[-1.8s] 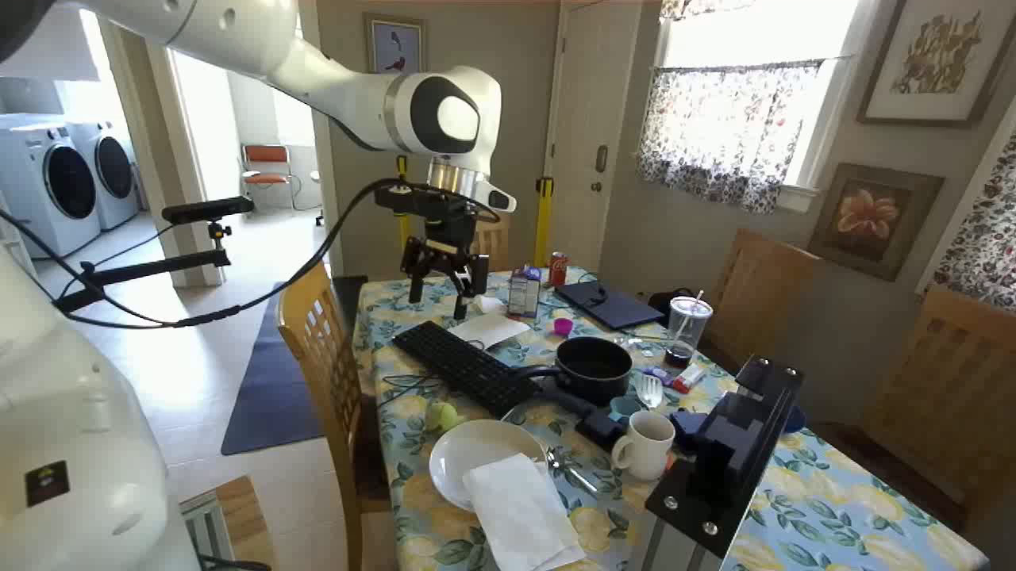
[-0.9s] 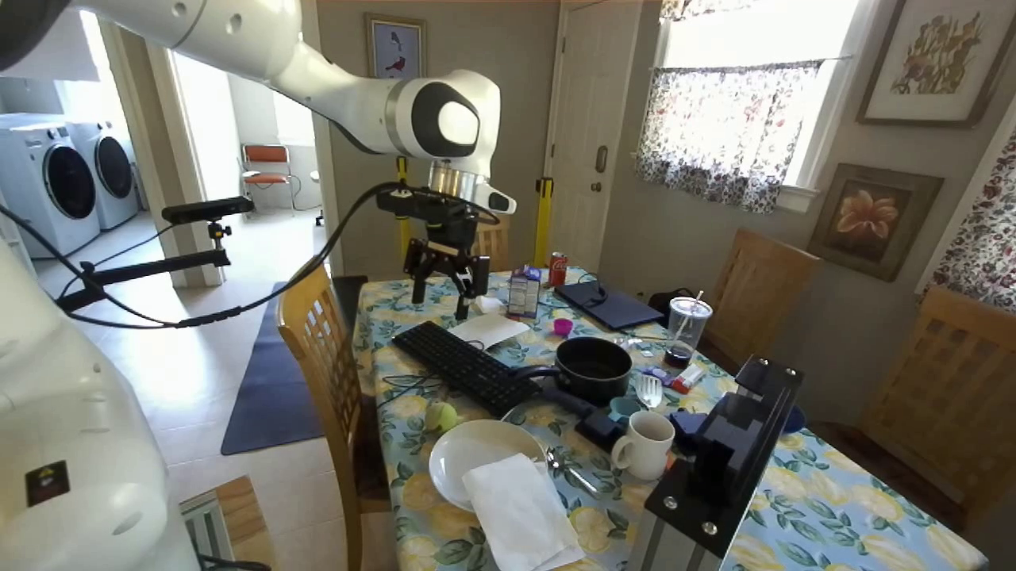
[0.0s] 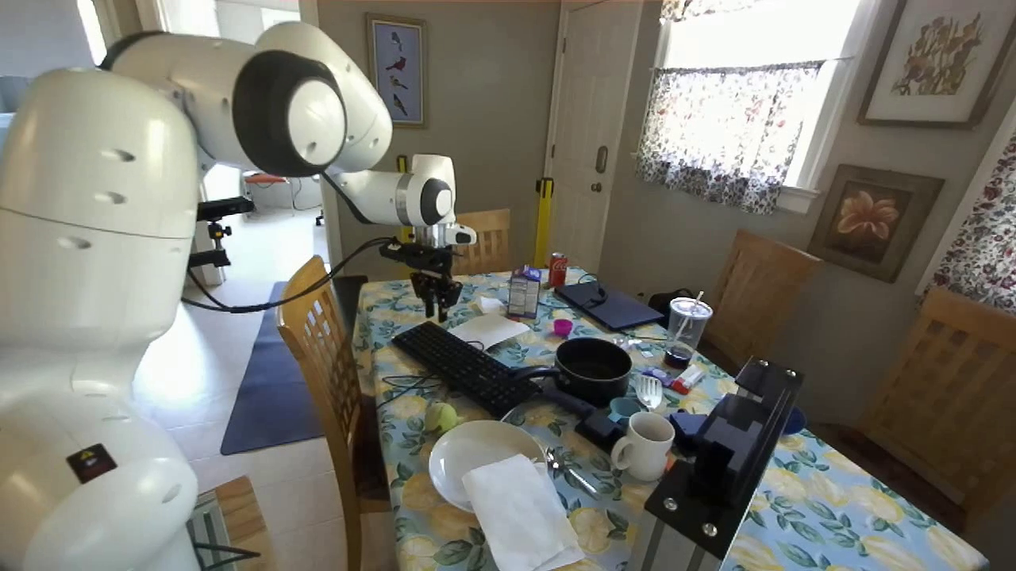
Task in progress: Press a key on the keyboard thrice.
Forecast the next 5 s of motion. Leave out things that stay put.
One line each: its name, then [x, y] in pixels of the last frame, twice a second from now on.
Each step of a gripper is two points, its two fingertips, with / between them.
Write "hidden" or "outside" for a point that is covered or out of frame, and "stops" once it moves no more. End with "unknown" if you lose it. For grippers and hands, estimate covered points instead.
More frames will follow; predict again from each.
gripper: [445, 320]/[433, 316] [436, 327]/[436, 327] [435, 327]/[435, 327] [446, 330]/[446, 330] [456, 337]/[456, 336] [453, 331]/[453, 331] [456, 330]/[456, 330] [451, 334]/[451, 334] stops

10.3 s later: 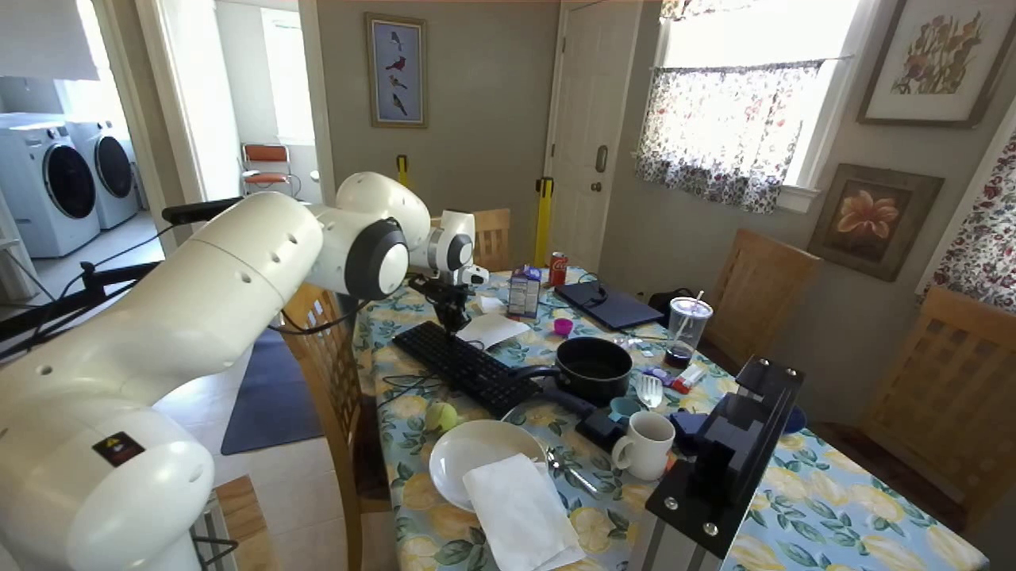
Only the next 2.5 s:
gripper: [452, 341]/[452, 341] [451, 343]/[451, 343] [451, 344]/[451, 344] [450, 333]/[449, 332] [451, 311]/[439, 305] [444, 294]/[423, 288]

